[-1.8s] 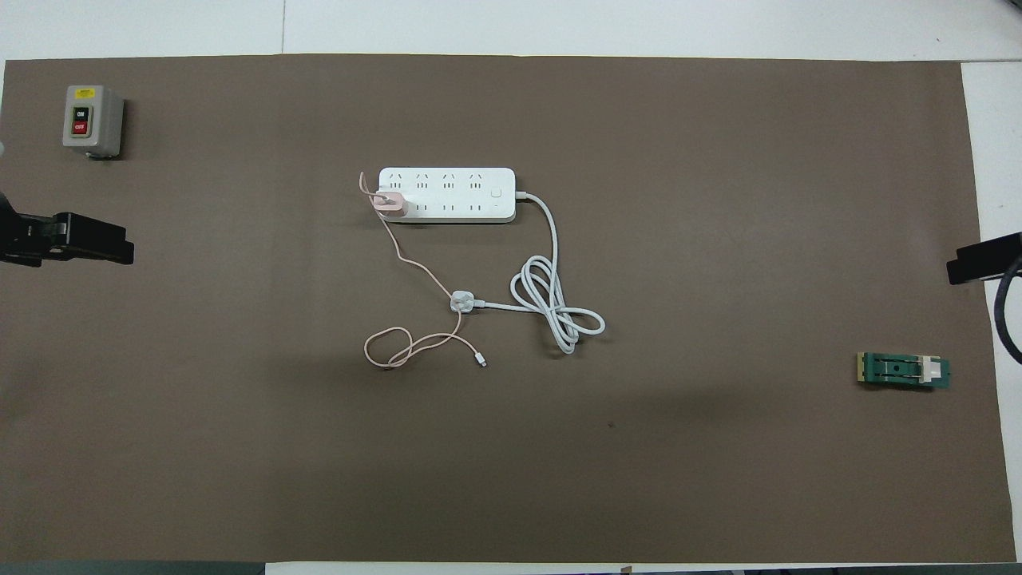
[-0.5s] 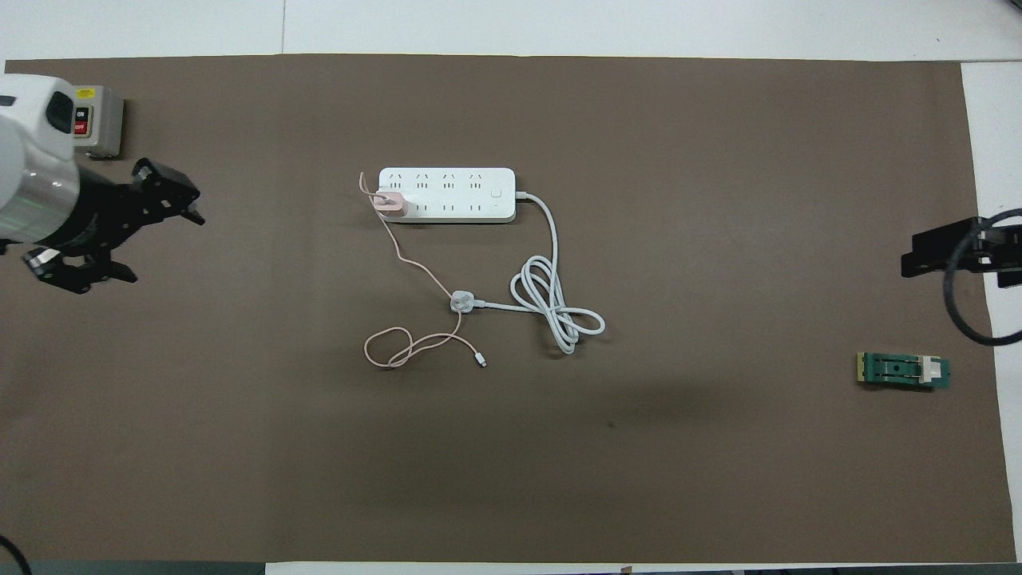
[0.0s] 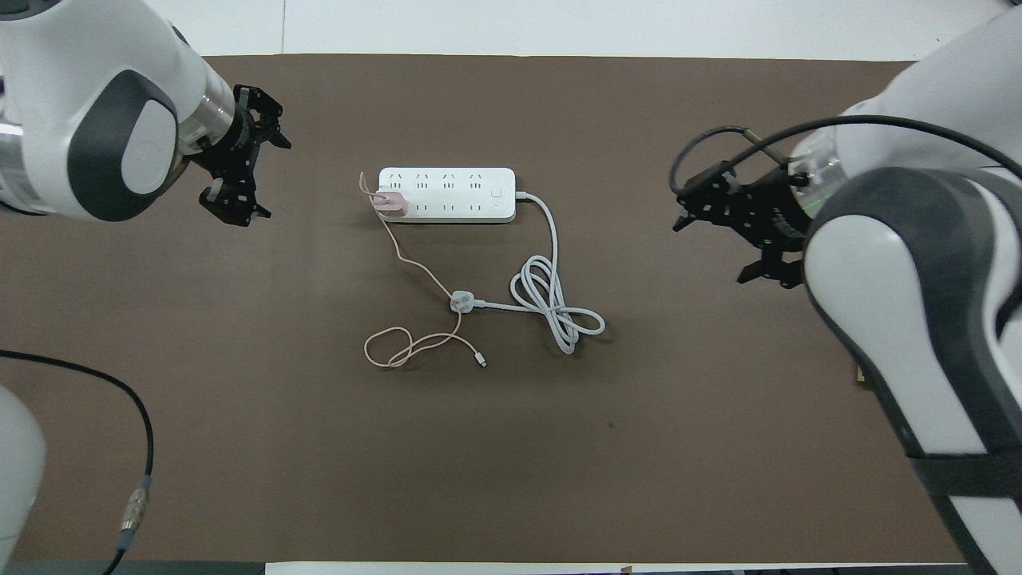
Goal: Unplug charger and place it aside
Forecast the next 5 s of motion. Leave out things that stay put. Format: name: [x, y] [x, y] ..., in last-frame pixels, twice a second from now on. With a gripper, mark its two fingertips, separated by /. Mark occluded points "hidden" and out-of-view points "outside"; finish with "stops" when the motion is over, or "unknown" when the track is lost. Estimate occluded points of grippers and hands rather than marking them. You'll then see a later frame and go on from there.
robot's left gripper: [282, 146]/[264, 210] [358, 136]/[354, 194] [367, 148]/[363, 204] [386, 167]/[383, 222] [385, 176]/[382, 231] [387, 195]/[386, 213] stops
robot's right gripper: [736, 272]/[677, 225] [559, 256]/[531, 198] [496, 227]/[485, 173] [491, 206]/[482, 152] [490, 208]/[481, 155] [497, 217]/[487, 166] [488, 215]/[477, 162] [487, 209]/[477, 157] [487, 220]/[474, 169] [497, 220]/[483, 170] [496, 219]/[483, 169]

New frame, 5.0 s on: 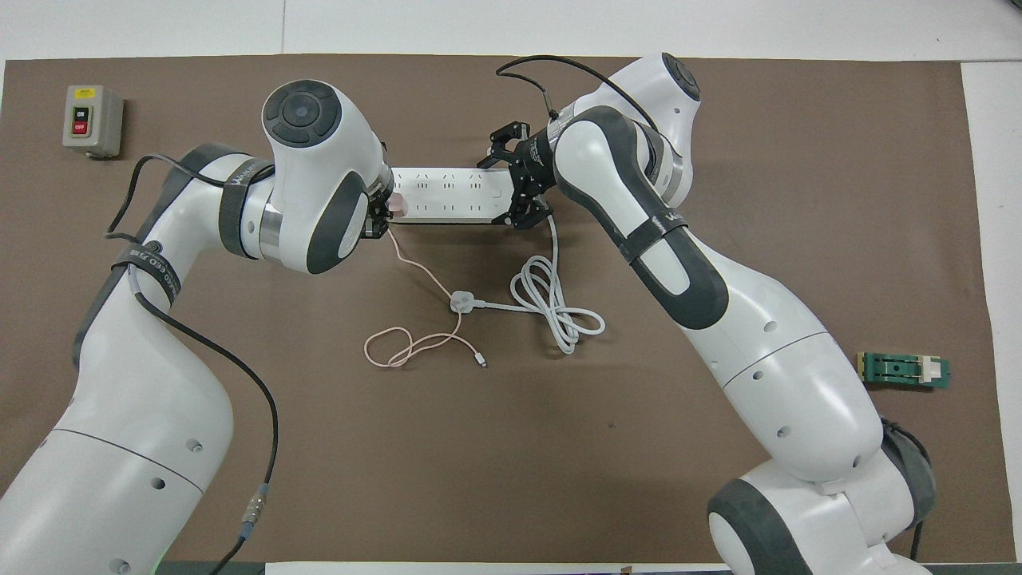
pink charger with cable: [390, 203] [390, 203] [390, 203] [390, 203] [390, 203] [390, 203] [389, 203] [374, 194] [268, 186] [144, 212] [111, 259]
robot's left gripper: [386, 195]/[386, 213] [387, 195]/[386, 213] [387, 195]/[386, 213] [387, 194]/[386, 212] [387, 194]/[386, 212] [387, 194]/[386, 212] [387, 194]/[386, 212] [385, 192]/[384, 210] [255, 162]/[253, 184] [143, 203]/[133, 224] [121, 252]/[106, 269]
robot's right gripper: [496, 220]/[483, 169] [498, 218]/[483, 167] [496, 218]/[482, 167] [496, 217]/[482, 166] [496, 217]/[484, 166] [495, 218]/[484, 167] [495, 218]/[484, 167] [495, 218]/[484, 167] [495, 217]/[484, 167] [502, 212]/[490, 160] [579, 165]/[560, 99]

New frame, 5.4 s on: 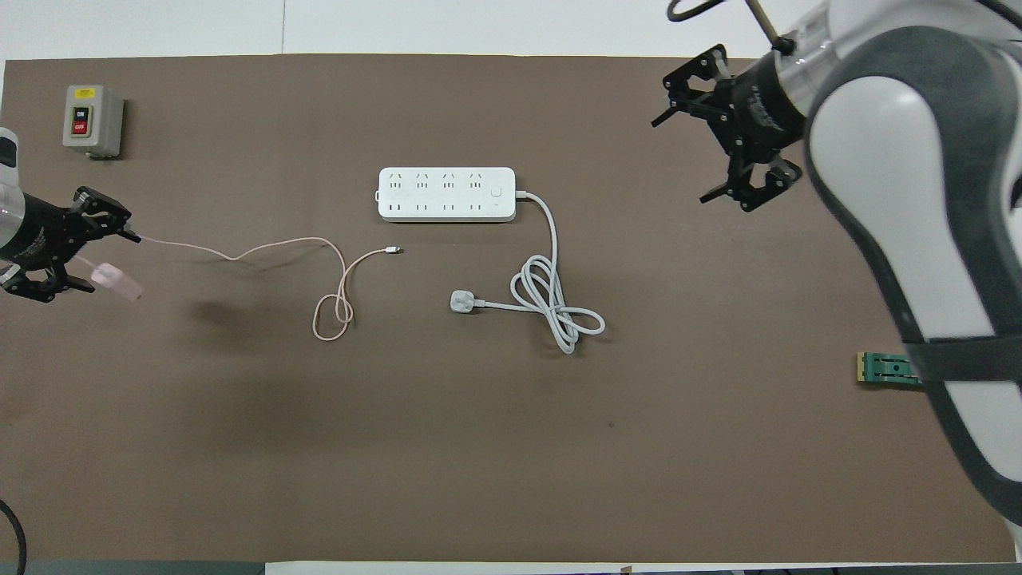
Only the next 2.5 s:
pink charger with cable: [115, 281] [144, 281] stops
robot's left gripper: [130, 240]/[90, 284] [123, 227]/[73, 276] [80, 221]/[14, 264] [42, 253]/outside [38, 275]/outside [99, 275]/[11, 281]
robot's right gripper: [703, 193]/[661, 124] [889, 205]/[813, 164] [1009, 220]/[910, 217] [1004, 262]/[908, 269] stops

